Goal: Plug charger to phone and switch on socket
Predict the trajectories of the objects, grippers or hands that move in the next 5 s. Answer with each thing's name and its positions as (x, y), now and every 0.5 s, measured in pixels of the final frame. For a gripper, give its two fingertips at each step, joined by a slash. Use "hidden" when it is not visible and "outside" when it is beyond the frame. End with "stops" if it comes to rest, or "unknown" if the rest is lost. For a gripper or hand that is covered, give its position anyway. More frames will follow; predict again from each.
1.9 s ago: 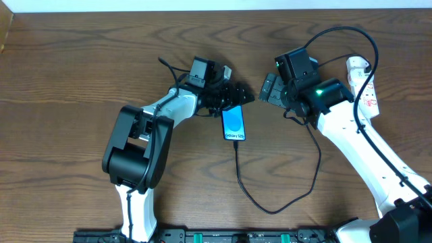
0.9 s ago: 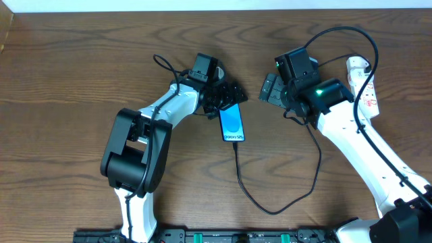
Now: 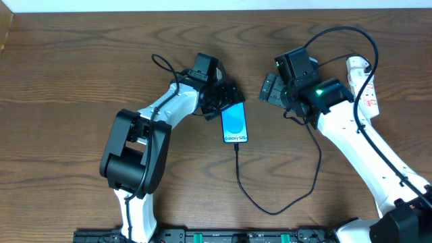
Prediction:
robot's left gripper: (222, 112)/(243, 101) (221, 112)/(242, 101) (191, 112)/(216, 103) (161, 96)/(192, 89) stops
robot's right gripper: (266, 88)/(296, 99) (266, 88)/(296, 99) (266, 88)/(296, 99) (266, 88)/(297, 100) (266, 88)/(297, 100) (266, 89)/(298, 101) (266, 90)/(298, 101) (276, 79)/(304, 92) (350, 66)/(374, 85) (402, 52)/(425, 75) (382, 64)/(405, 80)

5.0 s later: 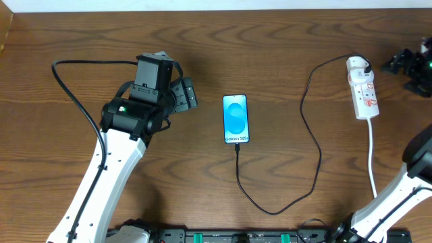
robot's right gripper: (382, 64)/(405, 80) (355, 66)/(376, 77) (352, 69)/(375, 80) (352, 68)/(374, 80) (355, 70)/(374, 82) (356, 71)/(372, 81) (356, 71)/(370, 80) (352, 68)/(374, 82) (352, 68)/(374, 82) (350, 65)/(371, 80) (347, 66)/(371, 79)

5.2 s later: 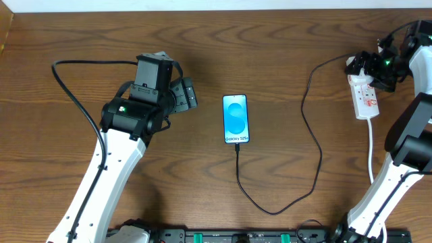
robot's left gripper: (159, 96)/(190, 89) (159, 96)/(190, 89) (159, 96)/(190, 89) (159, 96)/(190, 89) (159, 96)/(190, 89) (159, 96)/(190, 89) (159, 96)/(190, 89) (159, 96)/(190, 89) (159, 96)/(190, 89) (159, 97)/(190, 90) (149, 113)/(180, 106)
robot's right gripper: (347, 67)/(371, 79) (347, 67)/(371, 79) (347, 68)/(371, 79) (346, 68)/(370, 79) (345, 70)/(368, 83) (345, 74)/(369, 90) (366, 77)/(396, 96) (380, 79)/(416, 101) stops

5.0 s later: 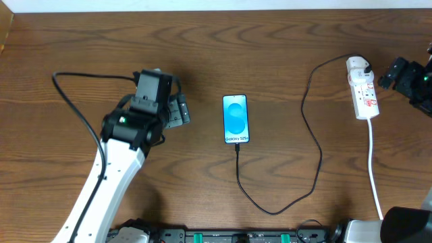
robot's left gripper: (149, 113)/(180, 106) (141, 105)/(171, 96) (124, 112)/(153, 102) (102, 130)/(127, 117) (102, 144)/(123, 130) (100, 148)/(125, 133) (108, 142)/(139, 135) stops
robot's right gripper: (381, 79)/(416, 101) (381, 79)/(416, 101) (381, 79)/(416, 101) (381, 79)/(416, 101) (381, 79)/(416, 101) (381, 79)/(416, 101) (381, 79)/(416, 101) (381, 79)/(416, 101) (381, 79)/(416, 101) (381, 79)/(416, 101) (381, 68)/(412, 92)

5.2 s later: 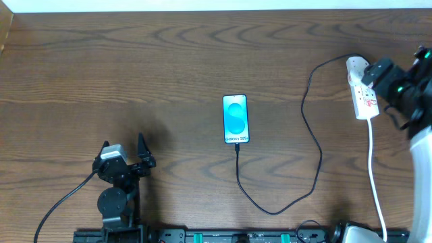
robot's right gripper: (367, 67)/(396, 89) (339, 91)/(367, 102) (325, 120)/(358, 123) (327, 132)/(363, 136) (329, 132)/(366, 135) (329, 132)/(366, 135) (327, 134)/(365, 134) stops

